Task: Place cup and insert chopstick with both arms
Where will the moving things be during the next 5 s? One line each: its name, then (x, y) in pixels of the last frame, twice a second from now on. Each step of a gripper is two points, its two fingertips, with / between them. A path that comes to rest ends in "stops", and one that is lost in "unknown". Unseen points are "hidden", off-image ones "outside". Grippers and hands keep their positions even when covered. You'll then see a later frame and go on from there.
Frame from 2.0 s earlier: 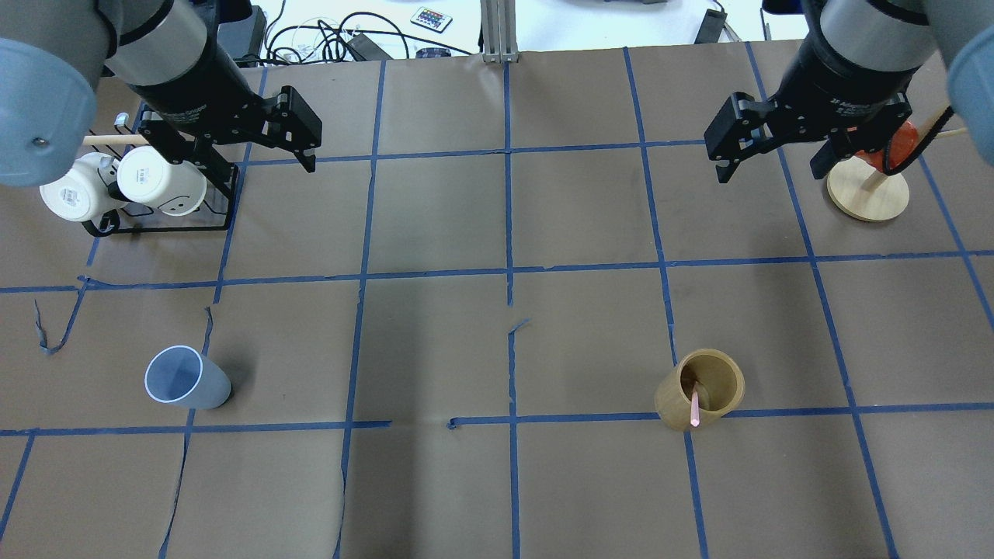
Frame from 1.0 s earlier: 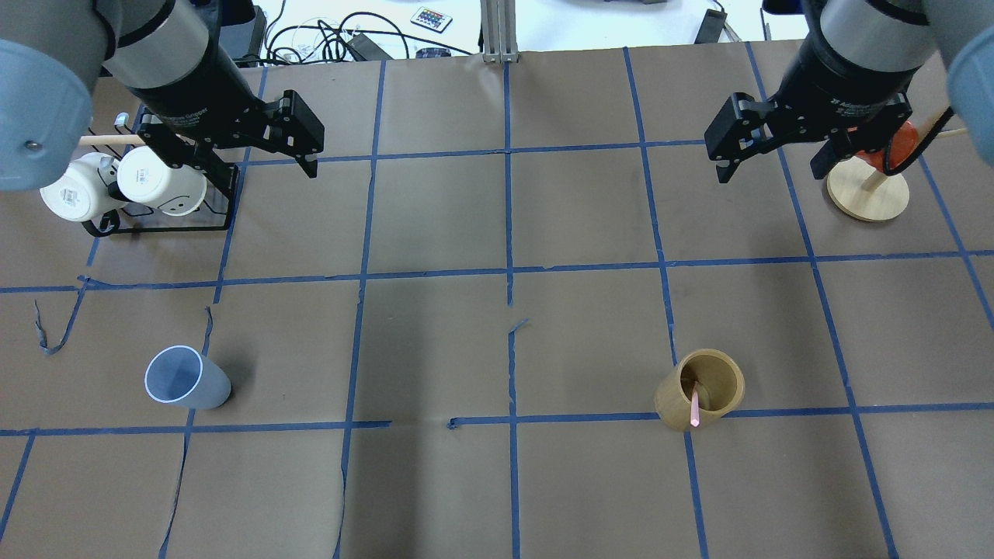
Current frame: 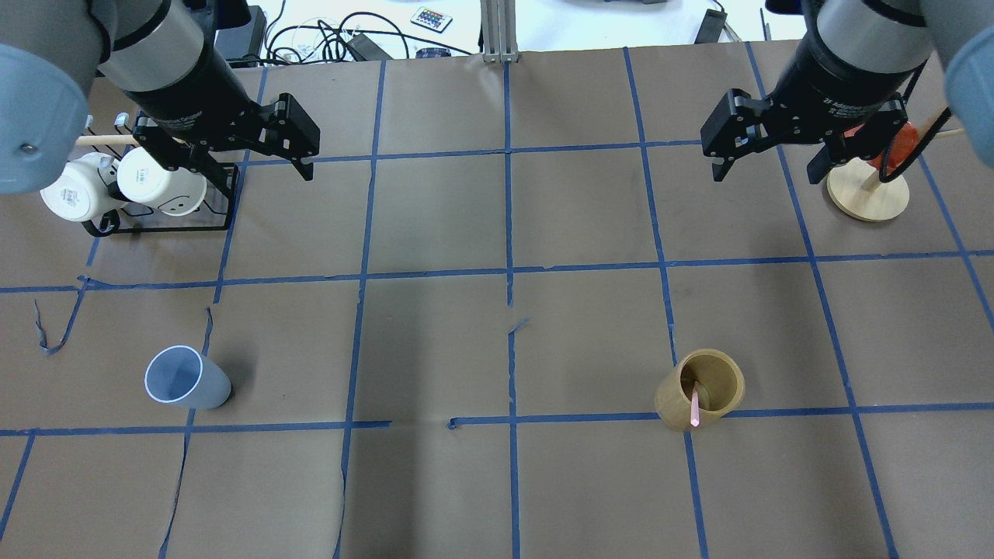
light blue cup: (188, 377) (188, 377) (188, 377) (188, 377) (188, 377) (188, 377) (197, 364) (237, 327) (329, 297) (421, 266) (503, 239)
robot's left gripper: (228, 182)/(306, 173) (177, 205)/(252, 205) (104, 296)/(165, 299) (104, 352)/(159, 353) (123, 367)/(178, 366) (137, 373)/(179, 373) (165, 372)/(169, 372) (204, 317)/(207, 317) (340, 299)/(344, 298) (432, 308)/(436, 307) (479, 243)/(482, 242)
robot's right gripper: (720, 173)/(807, 177) (722, 181)/(809, 184) (707, 261)/(787, 265) (695, 349)/(774, 363) (659, 364)/(733, 393) (661, 395)/(714, 421) (653, 405)/(702, 433) (654, 407)/(699, 434) (660, 407)/(699, 431) (661, 401)/(701, 426) (665, 408)/(698, 428)

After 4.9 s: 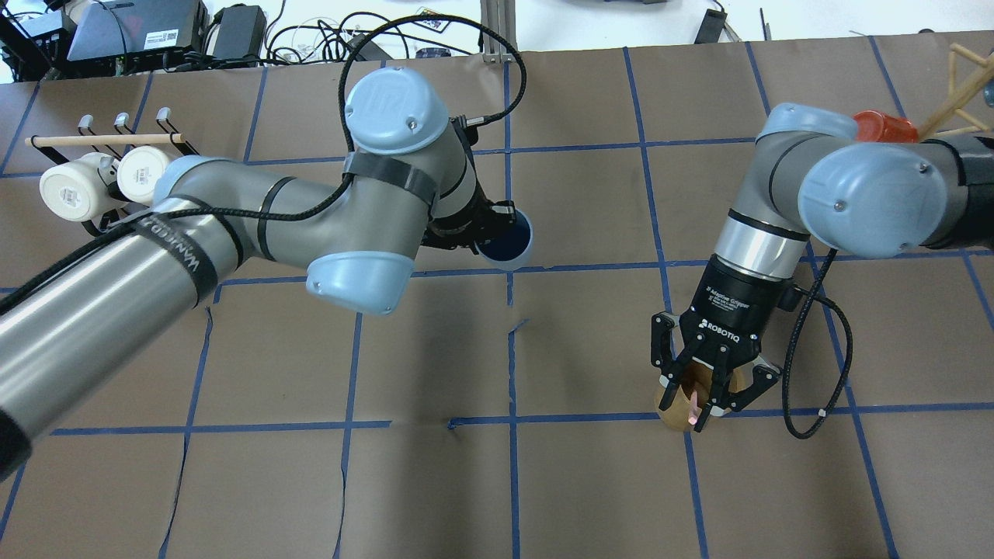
pink chopstick: (694, 405) (695, 404) (701, 392) (710, 369) (708, 337) (653, 271) (577, 192) (532, 142) (512, 140) (497, 157) (497, 179)
tan bamboo cup: (700, 390) (714, 397) (721, 402) (728, 394) (730, 381) stops
robot's left gripper: (477, 247)/(480, 246) (482, 233)/(485, 232) (476, 238)/(479, 237) (474, 234)/(499, 229) (416, 193)/(476, 182) (298, 147)/(366, 146) (256, 143)/(329, 146) (248, 141)/(320, 148) stops
robot's right gripper: (665, 407)/(698, 428) (669, 411)/(695, 427) (680, 405)/(686, 409) (686, 378)/(693, 382) (683, 341)/(690, 345) (632, 279)/(639, 284) (553, 186)/(558, 194) (506, 110)/(509, 117) (494, 115)/(496, 121) (478, 133)/(480, 139) (479, 153)/(481, 159)

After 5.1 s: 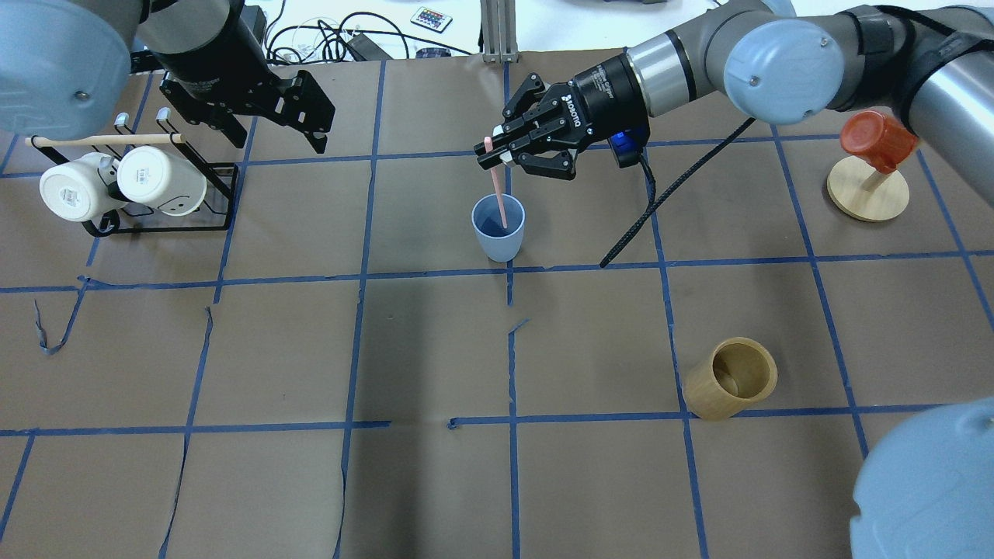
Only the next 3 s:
pink chopstick: (497, 183) (484, 232) (472, 225) stops
robot's right gripper: (478, 152)/(481, 162) (478, 128)/(493, 178) (506, 121)/(530, 182) (579, 131)/(623, 189) (698, 188)/(781, 209) (716, 189)/(806, 197) (716, 188)/(805, 181)

